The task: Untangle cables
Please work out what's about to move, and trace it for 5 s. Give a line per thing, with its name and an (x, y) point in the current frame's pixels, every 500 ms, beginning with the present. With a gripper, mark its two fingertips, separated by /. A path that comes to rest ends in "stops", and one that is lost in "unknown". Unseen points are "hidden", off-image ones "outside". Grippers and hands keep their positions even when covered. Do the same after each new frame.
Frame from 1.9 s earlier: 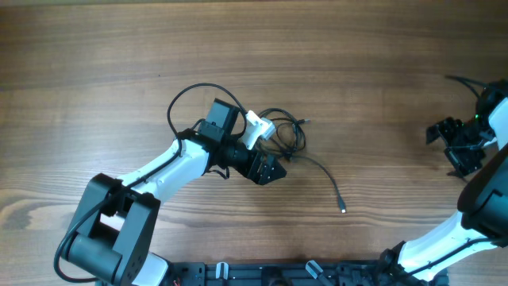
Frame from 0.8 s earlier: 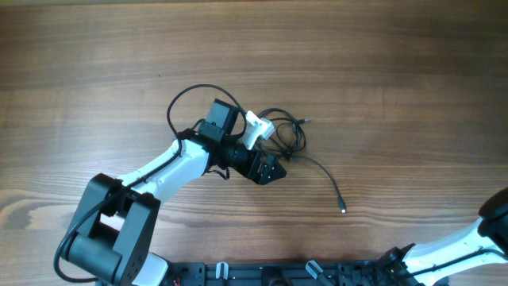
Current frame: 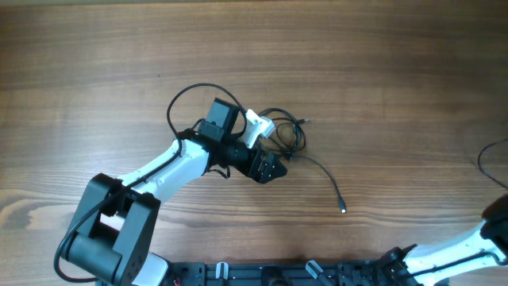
robot's left gripper: (264, 158)/(286, 173) (264, 159)/(286, 173) (264, 159)/(286, 173) (264, 159)/(286, 173) (263, 161)/(285, 174) (263, 161)/(285, 174) (259, 159)/(280, 170) (252, 126)/(257, 124) (191, 150)/(209, 144) (174, 154)/(205, 145) (172, 154)/(206, 144)
robot's right gripper: outside (441, 148)/(441, 148) (445, 184)/(445, 185) (478, 178)/(478, 178) outside outside outside (363, 145)/(388, 157) (267, 178)/(289, 163) (252, 150)/(267, 139) (251, 158)/(265, 149)

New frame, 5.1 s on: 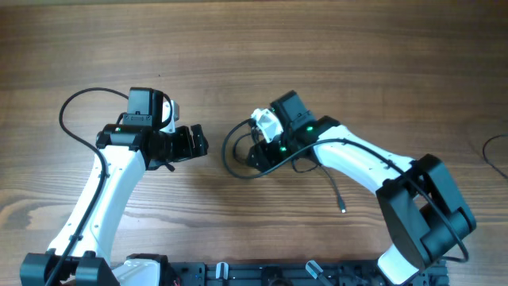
long black USB cable: (287, 151) (287, 151) (287, 151) (287, 151) (294, 150) (302, 149) (296, 147) (288, 143) (246, 137) stops
thin coiled black cable: (282, 137) (282, 137) (282, 137) (282, 137) (292, 132) (305, 127) (294, 131) (277, 137) (235, 141) stops
robot's left gripper: (172, 154)/(207, 144) (172, 154)/(206, 144) (172, 153)/(207, 143) (172, 153)/(207, 143) (172, 153)/(207, 143) (172, 152)/(207, 142) (172, 152)/(207, 142) (172, 152)/(207, 142) (179, 157)/(211, 149) (186, 159)/(219, 153) (187, 160)/(219, 153)
robot's right gripper: (247, 163)/(261, 153) (240, 171)/(255, 161) (248, 164)/(262, 156) (249, 169)/(266, 160) (234, 154)/(253, 151) (256, 128)/(286, 143) (261, 175)/(288, 157) (270, 142)/(270, 142) (301, 57)/(301, 57) (256, 142)/(289, 115) (254, 136)/(258, 132)

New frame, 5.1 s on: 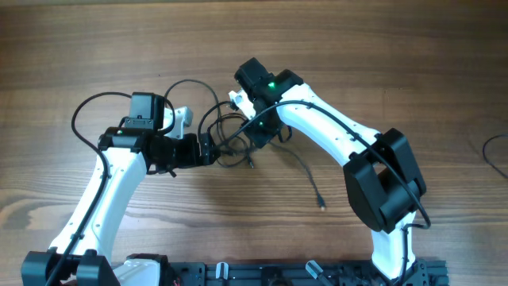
long black USB cable: (245, 137) (230, 86) (282, 118) (331, 137) (357, 115) (362, 111) (363, 113) (356, 84) (394, 73) (411, 88) (503, 95)
thin coiled black cable: (235, 141) (229, 86) (231, 119) (251, 139) (254, 130) stops
robot's left gripper: (187, 160)/(219, 153) (190, 156)/(222, 149) (236, 105)/(263, 118) (228, 60)/(259, 69) (161, 37)/(191, 36) (180, 82)/(203, 79) (235, 150)/(258, 167) (258, 168)/(275, 200) (267, 172)/(276, 209) (249, 160)/(270, 191) (248, 160)/(270, 190)
robot's right gripper: (258, 137)/(258, 137) (250, 82)/(250, 82) (262, 115)/(263, 115) (350, 195)/(351, 195) (473, 145)/(474, 145) (485, 141)/(486, 141) (414, 98)/(415, 98) (412, 2)/(413, 2) (422, 11)/(422, 11) outside outside

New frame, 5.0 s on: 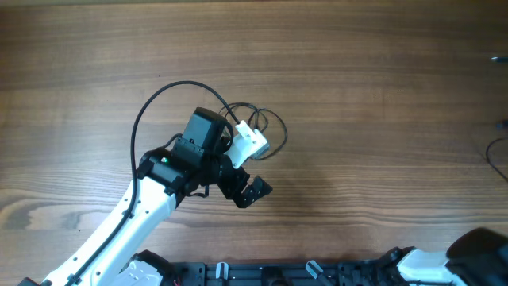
long black USB cable: (503, 91) (498, 145) (488, 176) stops
thin coiled black cable: (252, 130) (252, 130) (252, 130) (252, 130) (252, 130) (252, 130) (252, 130) (252, 130) (259, 127) (272, 86) (352, 98)
robot's left gripper: (248, 160)/(270, 190) (247, 162)/(270, 190) (247, 162)/(271, 190) (239, 154)/(269, 172) (129, 148)/(165, 127) (88, 182)/(115, 149) (99, 187)/(124, 154) (108, 182)/(134, 151) (108, 180)/(134, 149) (175, 143)/(194, 139) (281, 142)/(287, 164)
robot's right gripper: outside outside outside (449, 69)/(467, 102) (283, 106)/(317, 91) (227, 153)/(242, 127) (213, 154)/(229, 132) (230, 152)/(247, 133) (239, 139)/(240, 139) (282, 72)/(282, 72) outside

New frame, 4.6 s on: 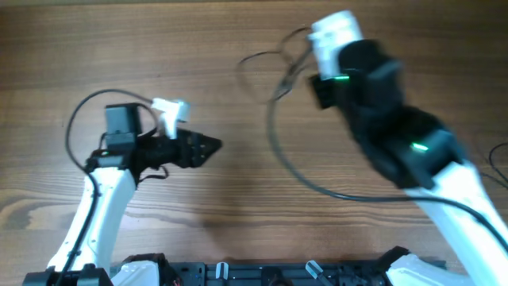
thin coiled black cable: (276, 65) (379, 110) (483, 154) (502, 162) (502, 161) hidden (502, 161) stops
robot's left gripper: (205, 138)/(220, 143) (296, 149)/(303, 173) (308, 170)/(316, 193) (306, 171)/(316, 193) (308, 149)/(320, 164) (200, 135)/(222, 142) (141, 185)/(166, 185) (124, 182)/(153, 179) stops
robot's right gripper: (335, 48)/(335, 48) outside outside outside (471, 17)/(480, 23) (304, 123)/(338, 111) (359, 197)/(411, 187) (496, 203)/outside (451, 154)/outside (298, 176)/(338, 138) (277, 204)/(303, 168)

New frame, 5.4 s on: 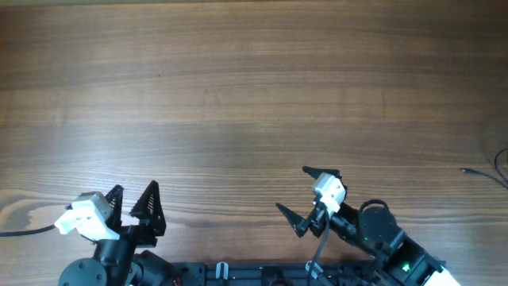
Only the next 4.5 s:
robot's left gripper: (123, 185)/(155, 181) (122, 186)/(156, 181) (122, 186)/(156, 182) (122, 186)/(156, 182) (122, 186)/(156, 182) (118, 186)/(160, 181) (123, 183)/(165, 180) (165, 146)/(202, 152) (135, 135)/(174, 145) (132, 138)/(174, 145)
robot's right gripper: (277, 204)/(303, 169) (283, 210)/(309, 182) (294, 204)/(323, 177) (326, 171)/(364, 155) (365, 154)/(408, 153) stops

